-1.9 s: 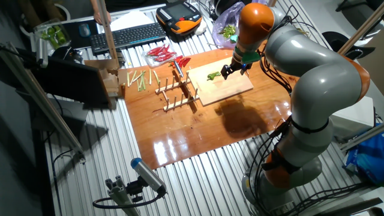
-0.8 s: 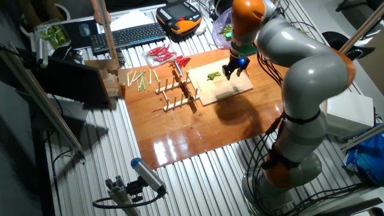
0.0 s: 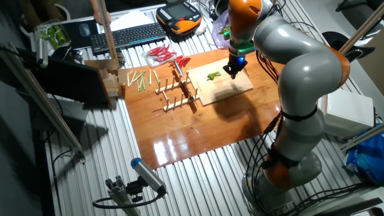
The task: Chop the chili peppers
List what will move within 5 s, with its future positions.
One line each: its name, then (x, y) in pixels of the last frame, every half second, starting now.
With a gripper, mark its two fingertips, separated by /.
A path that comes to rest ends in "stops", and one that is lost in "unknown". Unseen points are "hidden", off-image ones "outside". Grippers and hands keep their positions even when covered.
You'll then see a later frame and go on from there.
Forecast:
gripper: (231, 78)/(231, 78) (231, 78)/(231, 78) (231, 78)/(231, 78) (231, 78)/(231, 78) (231, 78)/(231, 78) (222, 70)/(222, 70) (209, 65)/(209, 65) (196, 67)/(196, 67) (185, 74)/(190, 72) (182, 78)/(187, 76) (182, 81)/(186, 79)

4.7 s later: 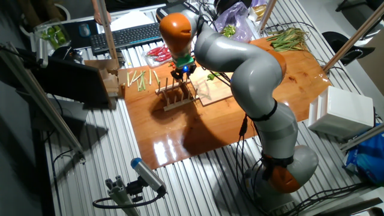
steel kitchen knife: (183, 82) (183, 82) (183, 82) (183, 82) (185, 82) (187, 82) (188, 81) (190, 80) (196, 74) (200, 69) (203, 68)
gripper: (182, 79)/(187, 77) (182, 82)/(186, 80) (183, 83)/(187, 81) (184, 84)/(188, 82) (185, 83)/(186, 82) (185, 83)/(186, 82) (185, 82)/(186, 82) (187, 75)/(187, 75) (193, 69)/(194, 69) (198, 62)/(199, 62) (205, 60)/(206, 60)

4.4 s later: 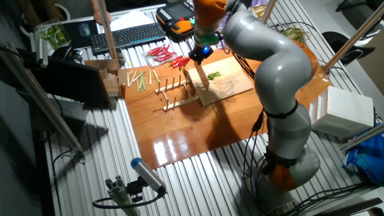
steel kitchen knife: (200, 70) (203, 68) (205, 66) (208, 65) (209, 66) (211, 68) (212, 70) (213, 72) (214, 74) stops
gripper: (197, 64)/(198, 64) (204, 59)/(205, 59) (206, 60)/(206, 60) (206, 60)/(206, 60) (208, 60)/(208, 60) (210, 62)/(210, 62) (209, 65)/(209, 65) (210, 69)/(210, 68) (211, 71)/(211, 71) stops

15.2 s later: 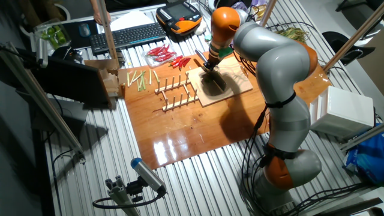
steel kitchen knife: (212, 73) (213, 73) (213, 72) (214, 69) (216, 70) stops

